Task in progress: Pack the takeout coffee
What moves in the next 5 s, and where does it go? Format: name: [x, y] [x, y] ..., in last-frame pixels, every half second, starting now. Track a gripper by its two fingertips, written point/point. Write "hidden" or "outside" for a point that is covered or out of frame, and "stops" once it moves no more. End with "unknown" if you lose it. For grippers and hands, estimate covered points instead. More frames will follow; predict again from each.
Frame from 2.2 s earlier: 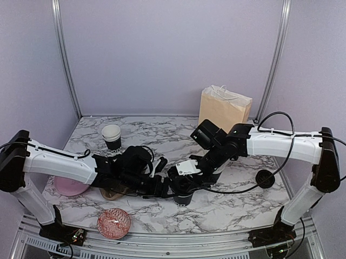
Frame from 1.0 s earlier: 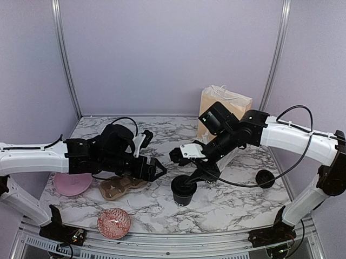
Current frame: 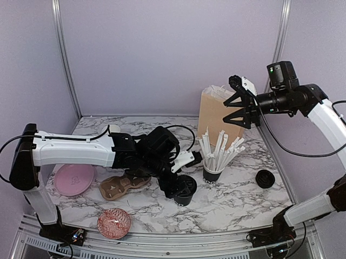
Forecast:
black paper coffee cup: [183, 193] [183, 193] [183, 192] [170, 167] [153, 135] [146, 137] stops
black plastic lid: [184, 185] [184, 185] [183, 184] [170, 159] [153, 127] [145, 128] stops
black cup of wrapped straws: [215, 163] [215, 163] [215, 163] [215, 163] [215, 163] [215, 163] [215, 163] [215, 163] [215, 163] [231, 153] [255, 150]
robot's left gripper: [180, 172]/[189, 194] [181, 174]/[189, 193] [182, 176]/[189, 191] [168, 148]/[178, 160] [147, 121]/[159, 127] [136, 123]/[153, 129] [134, 109]/[153, 115] [140, 110]/[160, 117] [142, 113]/[161, 122] [142, 117]/[161, 126] [141, 118]/[160, 128]
robot's right gripper: [224, 120]/[225, 105] [223, 120]/[224, 105] [222, 123]/[223, 108] [232, 118]/[237, 107] [245, 124]/[250, 116] [237, 164]/[236, 157] [219, 181]/[218, 176] [216, 173]/[216, 167] [215, 173]/[215, 170] [232, 161]/[232, 161] [257, 158]/[257, 158]

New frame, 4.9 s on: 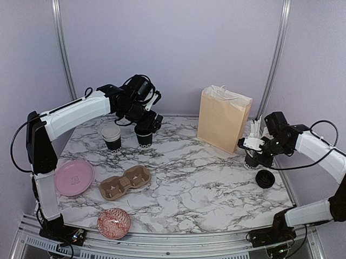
black paper cup with white rim: [112, 137] [112, 137] [112, 137] [112, 137] [112, 137] [111, 136] [110, 136] [109, 131] [115, 133] [122, 134] [133, 135]
black paper cup with white rim: [112, 140] [112, 140] [112, 140] [112, 140] [112, 140] [112, 140] [111, 140] [109, 136] [116, 137] [124, 138] [136, 139]
robot's left gripper: [140, 118]/[159, 127] [142, 119]/[160, 129] [139, 117]/[157, 126] [113, 118]/[127, 122] [113, 128]/[122, 131] [115, 131]/[119, 133] [116, 132]/[116, 132] [117, 127]/[117, 127] [122, 128]/[122, 128] [123, 131]/[123, 131] [137, 126]/[137, 126]
robot's right gripper: [254, 158]/[254, 158] [254, 157]/[254, 157] [252, 157]/[254, 151] [237, 168]/[237, 160] [220, 179]/[219, 171] [217, 178]/[216, 171] [216, 178]/[215, 171] [216, 179]/[215, 173] [213, 174]/[212, 167] [192, 147]/[194, 142] [164, 129]/[167, 128]

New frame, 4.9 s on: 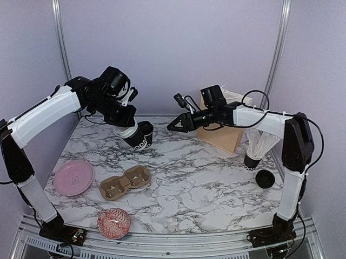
black paper cup with white rim: [131, 134] [147, 141] [147, 142] [147, 143] [157, 138] [156, 142] [157, 138] [159, 131] [158, 129] [155, 130] [151, 129]
black paper cup with white rim: [134, 138] [150, 145] [150, 145] [149, 147] [159, 141] [158, 145] [160, 141] [163, 135] [162, 133] [159, 134] [155, 132]
robot's left gripper: [133, 125]/[134, 125] [150, 132]/[150, 132] [152, 133]/[153, 134] [153, 137]/[154, 137] [167, 130]/[167, 130] [164, 135]/[164, 136] [152, 117]/[152, 117] [158, 119]/[158, 119] [159, 120]/[159, 120] [151, 119]/[151, 119] [141, 120]/[141, 120]
robot's right gripper: [168, 128]/[172, 127] [155, 133]/[158, 135] [155, 133]/[159, 136] [158, 137]/[162, 139] [171, 142]/[177, 144] [173, 131]/[177, 129] [177, 152]/[178, 138] [171, 152]/[172, 136] [170, 148]/[171, 137] [167, 149]/[167, 138] [167, 146]/[167, 135]

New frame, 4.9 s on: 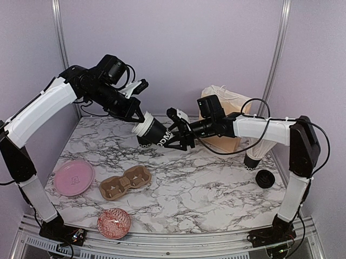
black paper cup with white rim: [150, 129] [152, 131] [155, 127] [156, 126] [147, 115] [145, 113] [155, 124] [156, 126] [146, 121] [127, 116] [120, 130]
black paper cup with white rim: [155, 132] [157, 133] [159, 129] [160, 128] [152, 118] [149, 116] [159, 127] [160, 128] [165, 136] [172, 147] [174, 147]
robot's left gripper: [141, 120]/[142, 120] [141, 122]/[141, 122] [142, 116]/[142, 116] [142, 115]/[142, 115] [124, 87]/[125, 87] [143, 113]/[143, 113] [148, 115]/[148, 115] [149, 116]/[149, 116] [143, 111]/[143, 111] [123, 105]/[124, 105] [119, 138]/[120, 138]
robot's right gripper: [166, 146]/[167, 136] [171, 149]/[169, 137] [174, 143]/[172, 133] [176, 142]/[174, 132] [188, 162]/[186, 155] [176, 131]/[178, 114] [169, 146]/[171, 130] [170, 146]/[171, 135] [173, 151]/[173, 141] [182, 165]/[182, 157] [185, 163]/[182, 153]

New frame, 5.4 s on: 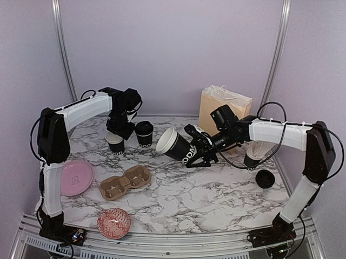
black paper cup with white rim: [175, 146] [175, 146] [175, 146] [176, 146] [180, 163] [184, 178] stops
robot's left gripper: [116, 133]/[126, 139] [132, 99]/[144, 106] [168, 133]/[175, 141] [174, 140]/[174, 140] [180, 170]/[180, 170] [189, 181]/[189, 181] [187, 177]/[190, 185] [185, 179]/[189, 189] [183, 180]/[187, 190] [182, 181]/[186, 191] [182, 176]/[186, 187]
robot's right gripper: [187, 166]/[183, 156] [187, 166]/[183, 157] [187, 166]/[183, 157] [191, 169]/[186, 155] [230, 194]/[229, 181] [250, 183]/[254, 175] [254, 182]/[258, 175] [259, 181]/[263, 176] [259, 182]/[261, 179] [259, 181]/[259, 181] [258, 180]/[258, 179]

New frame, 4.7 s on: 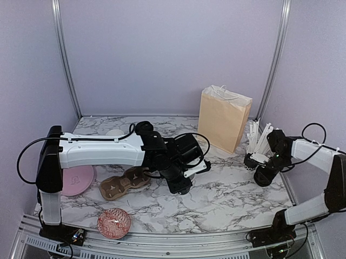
black plastic lid: [263, 176] [251, 165] [222, 140] [216, 124] [217, 121] [217, 122] [218, 122] [218, 122] [213, 128] [193, 149] [182, 160]
robot's left gripper: [182, 180]/[186, 190] [183, 169]/[189, 184] [186, 135]/[201, 157] [189, 113]/[207, 131] [207, 116]/[221, 135] [208, 117]/[220, 134] [212, 117]/[222, 132] [212, 117]/[222, 132] [208, 122]/[218, 135] [183, 143]/[193, 156] [174, 156]/[184, 170]
robot's right gripper: [260, 180]/[260, 179] [253, 184]/[253, 184] [225, 151]/[225, 150] [220, 132]/[219, 131] [223, 129]/[222, 128] [223, 130]/[222, 129] [224, 129]/[222, 128] [224, 129]/[222, 128] [225, 137]/[218, 130] [215, 144]/[216, 136] [205, 152]/[207, 146]

